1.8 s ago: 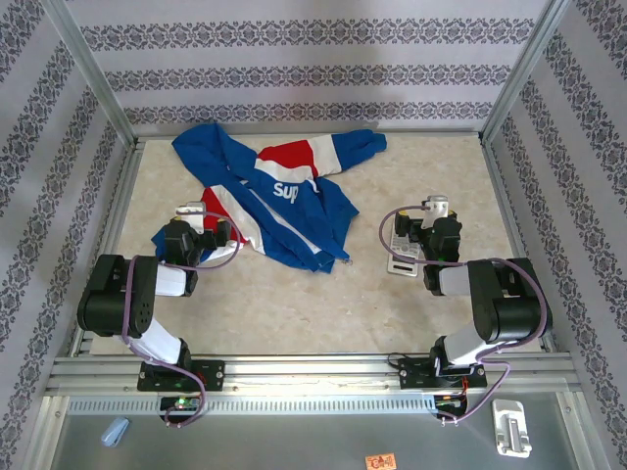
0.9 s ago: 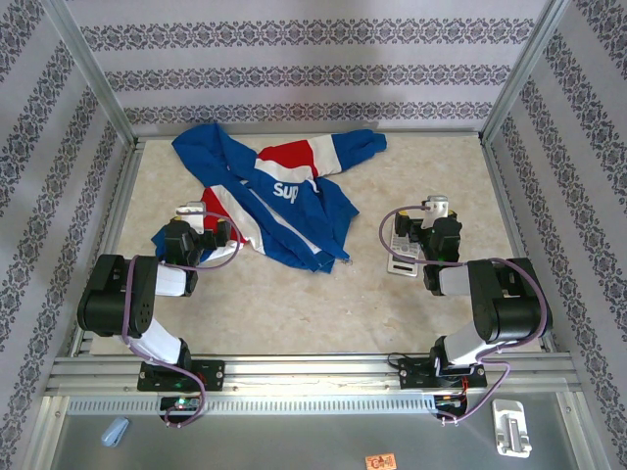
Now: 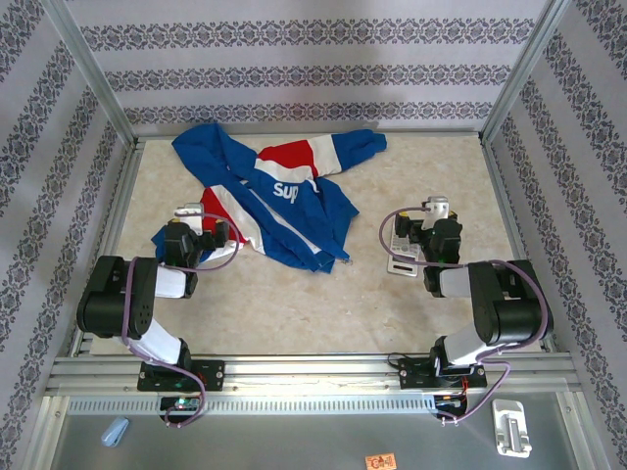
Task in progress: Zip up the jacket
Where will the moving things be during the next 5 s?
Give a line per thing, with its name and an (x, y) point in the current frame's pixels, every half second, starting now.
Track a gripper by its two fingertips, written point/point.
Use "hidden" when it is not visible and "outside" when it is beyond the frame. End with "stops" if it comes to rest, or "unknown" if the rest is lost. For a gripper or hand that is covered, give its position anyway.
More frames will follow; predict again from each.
blue, red and white hooded jacket: (271, 200) (271, 200) (271, 200) (270, 201) (281, 216) stops
robot's left gripper: (187, 219)/(219, 219) (177, 207)/(209, 203) (214, 243)/(228, 236) (253, 248)/(261, 244) (251, 243)/(257, 239) (226, 227)/(233, 224) (248, 269)/(254, 266) (241, 250)/(255, 247) (232, 289)/(247, 285) (242, 302)/(250, 299) (246, 295)/(250, 293)
robot's right gripper: (404, 211)/(438, 211) (390, 189)/(425, 186) (328, 197)/(350, 191) (312, 217)/(314, 217) (294, 258)/(297, 257) (295, 248)/(300, 247) (298, 243)/(303, 243) (312, 247)/(320, 246) (291, 254)/(301, 252) (278, 285)/(283, 284) (283, 283)/(286, 283)

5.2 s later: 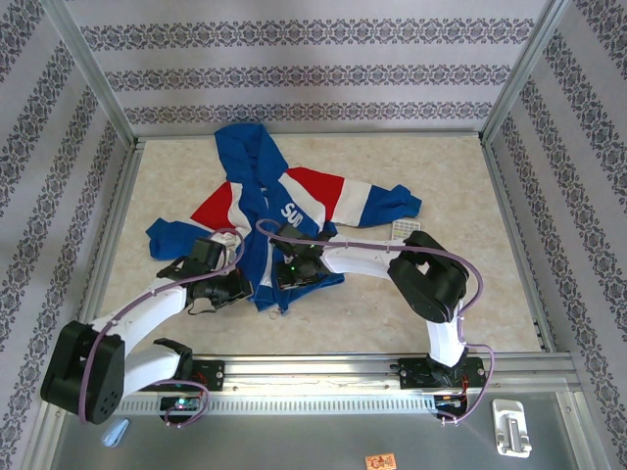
robot's left gripper: (250, 292)/(251, 292) (261, 278)/(261, 278) (265, 276)/(265, 276) (267, 273)/(267, 273) (266, 275)/(267, 274) (254, 267)/(261, 260) (261, 269)/(266, 265) (267, 274)/(272, 270) (272, 271)/(275, 269) (272, 273)/(272, 273) (255, 280)/(255, 280)
robot's right gripper: (284, 284)/(287, 283) (289, 275)/(295, 275) (278, 253)/(286, 256) (266, 262)/(274, 266) (266, 261)/(266, 261) (264, 252)/(264, 252) (270, 252)/(270, 252) (272, 254)/(272, 254) (269, 251)/(269, 251) (268, 253)/(276, 257) (285, 284)/(299, 285)

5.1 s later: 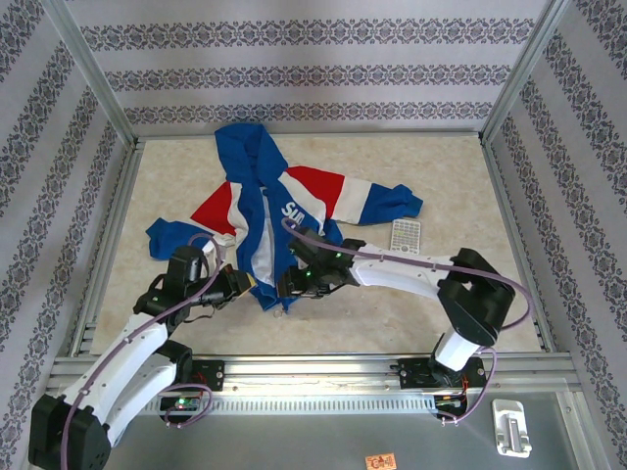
robot's left gripper: (253, 282)/(253, 282) (248, 289)/(248, 289) (248, 290)/(248, 290) (249, 284)/(250, 284) (251, 263)/(251, 263) (259, 246)/(259, 246) (263, 240)/(263, 240) (259, 239)/(259, 239) (261, 244)/(261, 245) (267, 272)/(267, 272) (259, 290)/(268, 290)
robot's right gripper: (283, 293)/(297, 294) (280, 303)/(294, 303) (283, 306)/(285, 306) (283, 296)/(283, 296) (277, 267)/(277, 267) (285, 244)/(285, 244) (279, 245)/(280, 245) (279, 245)/(279, 244) (277, 247)/(277, 247) (288, 261)/(288, 261) (288, 291)/(288, 291)

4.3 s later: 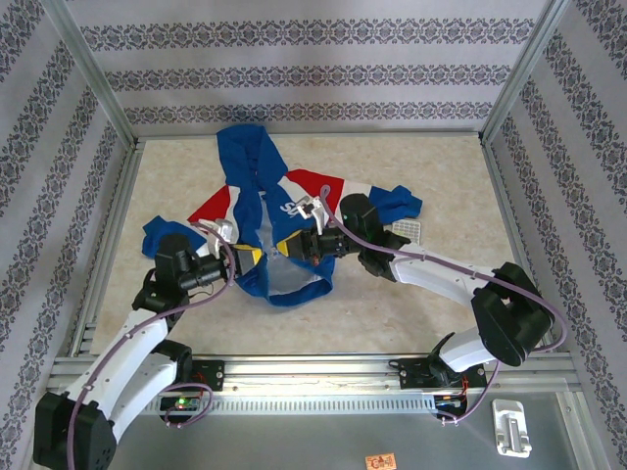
robot's left gripper: (260, 251)/(260, 251) (263, 290)/(269, 290) (252, 294)/(262, 293) (257, 293)/(266, 291) (266, 289)/(266, 289) (268, 274)/(268, 274) (269, 265)/(269, 265) stops
robot's right gripper: (279, 247)/(279, 247) (290, 288)/(290, 288) (285, 292)/(285, 292) (283, 290)/(283, 290) (282, 288)/(282, 288) (283, 272)/(283, 272) (283, 269)/(283, 269) (283, 267)/(283, 267) (281, 264)/(281, 264) stops

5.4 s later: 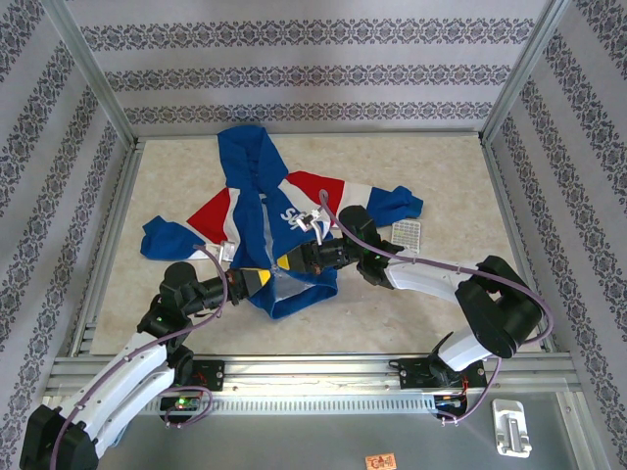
robot's left gripper: (269, 274)/(269, 274) (269, 280)/(269, 280) (267, 289)/(270, 290) (257, 284)/(263, 284) (261, 282)/(264, 281) (261, 281)/(265, 280) (261, 281)/(264, 280) (263, 282)/(264, 281) (266, 280)/(266, 280) (271, 278)/(271, 278) (275, 279)/(275, 279)
robot's right gripper: (279, 262)/(279, 262) (278, 266)/(278, 266) (278, 276)/(278, 276) (278, 274)/(278, 274) (276, 276)/(276, 276) (275, 275)/(275, 275) (273, 273)/(273, 273) (271, 273)/(271, 273) (271, 270)/(273, 270) (288, 270)/(295, 267) (290, 293)/(298, 287)

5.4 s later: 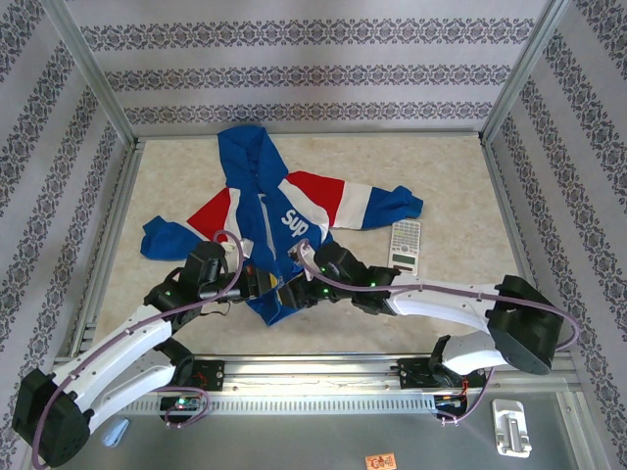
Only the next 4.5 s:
robot's right gripper: (278, 293)/(288, 287) (279, 289)/(287, 284) (285, 292)/(293, 286) (281, 294)/(291, 286) (284, 290)/(293, 284) (290, 289)/(294, 287) (290, 292)/(294, 289) (281, 300)/(289, 292) (282, 295)/(285, 291) (285, 296)/(288, 292)

